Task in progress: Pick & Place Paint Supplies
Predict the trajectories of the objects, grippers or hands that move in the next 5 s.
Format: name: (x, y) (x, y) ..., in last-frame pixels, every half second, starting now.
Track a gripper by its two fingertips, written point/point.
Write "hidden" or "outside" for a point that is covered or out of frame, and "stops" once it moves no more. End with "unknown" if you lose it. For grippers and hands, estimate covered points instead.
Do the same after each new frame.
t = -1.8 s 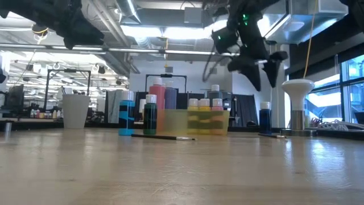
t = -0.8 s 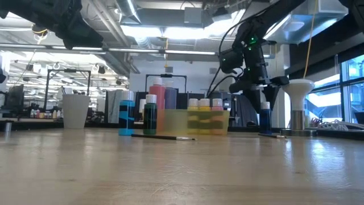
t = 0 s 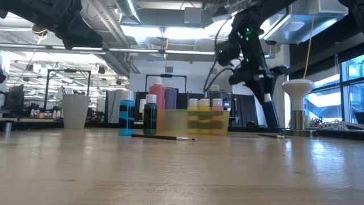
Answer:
dark blue paint bottle: (271, 112) (234, 61) (194, 58) (200, 87) (201, 99) (203, 106) (204, 110) (205, 111) hidden hidden hidden
robot's right gripper: (263, 105)/(269, 103) (233, 56)/(239, 57) (193, 46)/(198, 49) (198, 76)/(203, 77) (199, 92)/(204, 93) (199, 93)/(204, 94) (201, 101)/(205, 102) (200, 101)/(206, 102) (199, 101)/(206, 102) (194, 59)/(200, 63) (218, 55)/(224, 59)

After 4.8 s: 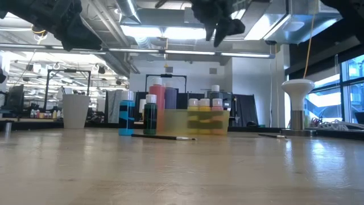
thin black paintbrush: (272, 136) (272, 136) (272, 136) (272, 136) (272, 136) (266, 136) (276, 126) (273, 67) (243, 39) (206, 20) (203, 20)
robot's left gripper: (101, 49)/(102, 45) (101, 50)/(101, 45) (101, 50)/(101, 45) (101, 49)/(102, 44) (101, 49)/(102, 45) (101, 49)/(102, 45) (101, 49)/(102, 45) (107, 30)/(104, 23) outside outside outside/(176, 5)
robot's right gripper: (207, 43)/(214, 49) (262, 66)/(265, 69) (284, 97)/(292, 98) (278, 130)/(288, 131) (282, 144)/(290, 143) (287, 144)/(288, 144) (288, 131)/(288, 131) (279, 76)/(279, 76) (245, 12)/(245, 12) (228, 12)/(228, 12) (222, 14)/(222, 14)

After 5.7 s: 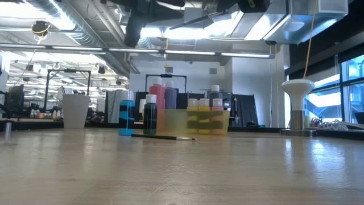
thin black paintbrush: (198, 20) (196, 17) (196, 15) (194, 15) (166, 13) (125, 20) (96, 47) (90, 69) (85, 71) (84, 76) (81, 90)
robot's left gripper: (182, 5)/(181, 15) (183, 11)/(181, 20) (184, 16)/(182, 25) (182, 22)/(182, 23) (160, 26)/(160, 27) (130, 24)/(130, 24) (98, 52)/(98, 52) (90, 70)/(90, 70) (84, 77)/(84, 77) (84, 82)/(85, 82) (82, 87)/(85, 88)
robot's right gripper: (220, 12)/(220, 12) (217, 9)/(217, 9) (218, 8)/(218, 8) (216, 7)/(216, 7) (218, 2)/(222, 13) (218, 13)/(222, 21) (224, 17)/(224, 22) (227, 17)/(227, 22) (226, 21)/(226, 25) stops

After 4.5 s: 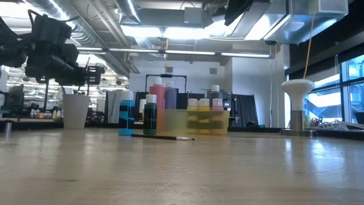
thin black paintbrush: (84, 76) (81, 90) (77, 108) stops
light blue paint bottle: (127, 114) (127, 114) (127, 114) (127, 114) (127, 114) (127, 114) (127, 114) (127, 114) (127, 114) (125, 114) (140, 85)
robot's left gripper: (84, 82)/(85, 82) (82, 87)/(85, 88) (81, 85)/(88, 85) (103, 29)/(109, 29) (132, 31)/(133, 29) (131, 39)/(129, 38) (126, 55)/(126, 52) (125, 82)/(125, 82) (128, 96)/(129, 98) (130, 101)/(130, 102) (128, 100)/(128, 100)
robot's right gripper: (226, 20)/(226, 25) (226, 20)/(226, 25) (227, 20)/(226, 25) (228, 20)/(227, 25) (236, 6)/(233, 14) outside/(238, 6) stops

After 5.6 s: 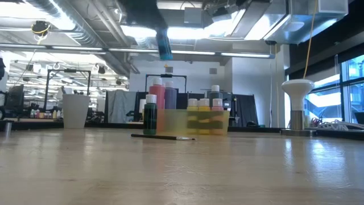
light blue paint bottle: (163, 42) (178, 85) (178, 100) (177, 105) (176, 107) (173, 111) (169, 116) stops
robot's left gripper: (162, 31)/(165, 29) (179, 73)/(182, 72) (178, 89)/(181, 89) (180, 95)/(183, 94) (178, 96)/(181, 96) (178, 97)/(182, 96) (184, 77)/(188, 76) (157, 53)/(158, 51) (148, 75)/(150, 74) (152, 91)/(157, 89) (149, 94)/(155, 93)
robot's right gripper: outside/(238, 5) outside/(241, 0) outside/(241, 0) outside/(241, 0) outside/(241, 0) outside/(241, 0) outside/(241, 0) outside/(242, 1) outside outside outside

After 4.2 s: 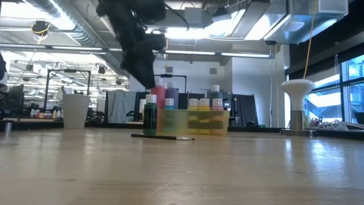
dark green paint bottle: (150, 116) (150, 116) (150, 116) (150, 116) (150, 116) (151, 101) (152, 88) (153, 91) (153, 104) (154, 115) (153, 115)
robot's left gripper: (149, 87)/(151, 86) (151, 91)/(157, 89) (148, 98)/(155, 97) (146, 106)/(153, 106) (148, 106)/(152, 106) (151, 88)/(155, 87) (147, 82)/(151, 83) (151, 81)/(155, 81) (151, 90)/(155, 92) (150, 102)/(156, 104) (145, 89)/(153, 90)

